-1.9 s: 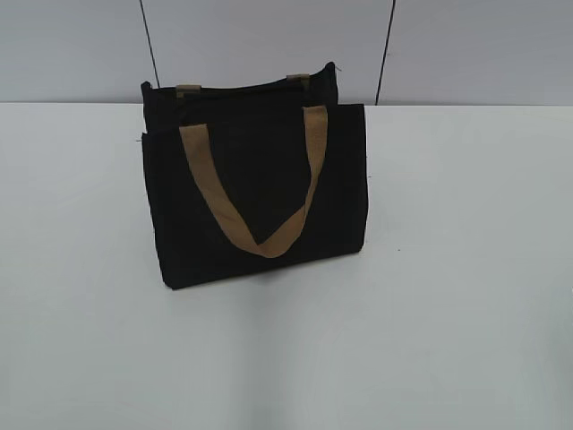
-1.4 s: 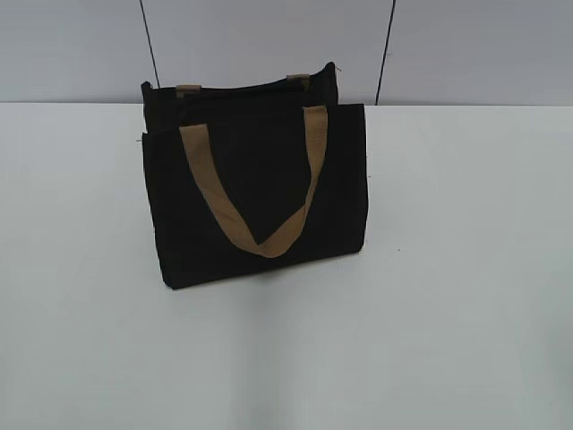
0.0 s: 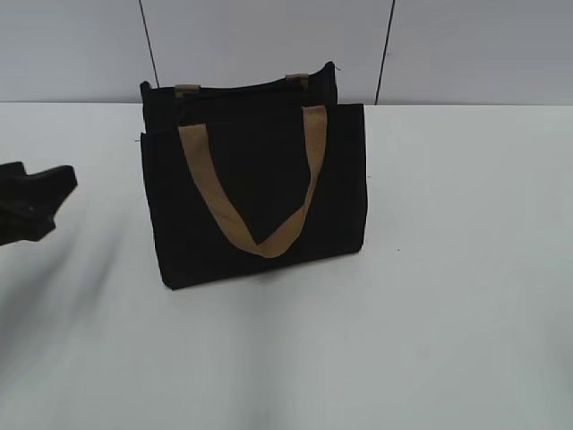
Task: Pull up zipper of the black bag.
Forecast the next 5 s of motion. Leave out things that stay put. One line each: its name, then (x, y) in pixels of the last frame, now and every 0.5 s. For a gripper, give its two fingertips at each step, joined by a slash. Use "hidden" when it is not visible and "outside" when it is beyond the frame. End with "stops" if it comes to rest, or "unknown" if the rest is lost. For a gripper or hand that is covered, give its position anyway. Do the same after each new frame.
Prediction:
metal zipper pull with ring: hidden hidden hidden hidden hidden (116, 86) (109, 57) (109, 54) (110, 52) (110, 53) (118, 70)
robot's left gripper: (27, 172)/(69, 177) (119, 189)/(146, 196) (159, 191)/(180, 202) (178, 195)/(188, 201) (162, 174)/(163, 175) (117, 98)/(119, 99) (99, 65)/(101, 66) (99, 64)/(101, 65) (99, 50)/(101, 51) (100, 49)/(102, 50) (103, 44)/(104, 45)
robot's right gripper: outside outside outside outside outside outside outside (571, 230)/outside (362, 165)/(387, 118) (210, 134)/(230, 89) (187, 104)/(213, 64)

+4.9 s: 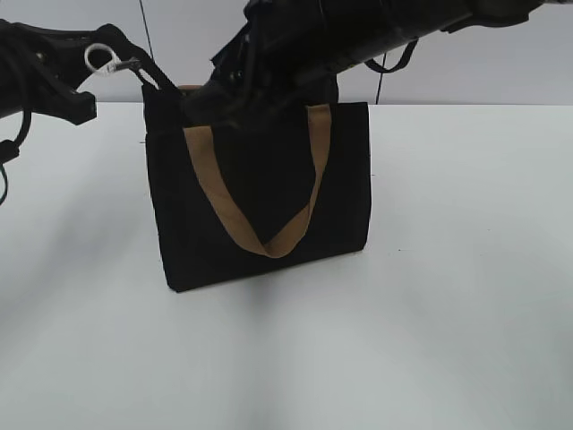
metal zipper pull with ring: (110, 62) (138, 90) (144, 89) (143, 87) (143, 85) (147, 80) (155, 78) (245, 88) (322, 80) (311, 95) (311, 95)
robot's left gripper: (102, 44)/(104, 45) (103, 44)/(104, 45) (103, 43)/(105, 44) (103, 42)/(105, 43) (103, 42)/(105, 43) (103, 46)/(104, 47) (81, 106)/(83, 106) (76, 113)/(77, 114) (75, 113)/(77, 114) (58, 154)/(95, 154) outside/(17, 168)
robot's right gripper: (191, 110)/(216, 69) (169, 120)/(197, 88) (149, 134)/(172, 117) (135, 127)/(160, 114) (133, 121)/(157, 112) (154, 109)/(155, 108) (162, 89)/(162, 89) (270, 95)/(270, 95) (343, 84)/(343, 84) (335, 117)/(362, 105) (394, 150)/(425, 130)

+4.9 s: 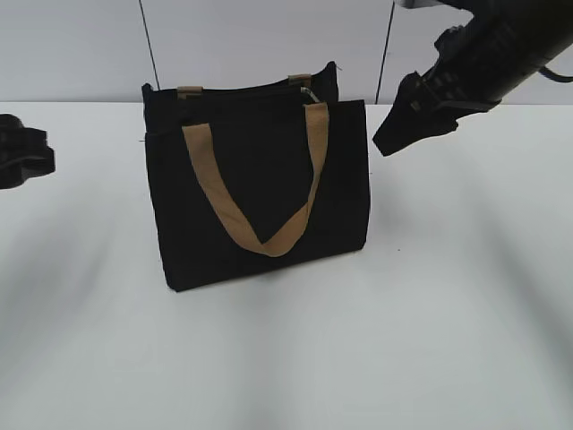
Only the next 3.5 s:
robot's left gripper: (9, 166)/(50, 162) outside outside stops
robot's right gripper: (381, 148)/(410, 130) (464, 239)/(497, 207) outside outside stops

